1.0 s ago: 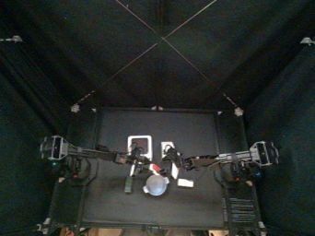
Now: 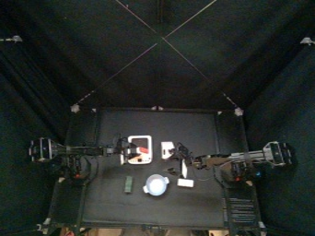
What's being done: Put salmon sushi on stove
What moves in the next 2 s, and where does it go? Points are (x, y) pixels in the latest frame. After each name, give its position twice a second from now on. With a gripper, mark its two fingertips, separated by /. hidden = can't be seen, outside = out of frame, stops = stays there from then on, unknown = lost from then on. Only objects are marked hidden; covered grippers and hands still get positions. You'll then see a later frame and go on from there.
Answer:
robot's left gripper: (140, 149)/(140, 158) (140, 143)/(142, 151) (139, 143)/(141, 152) (138, 144)/(140, 152) (137, 142)/(139, 151)

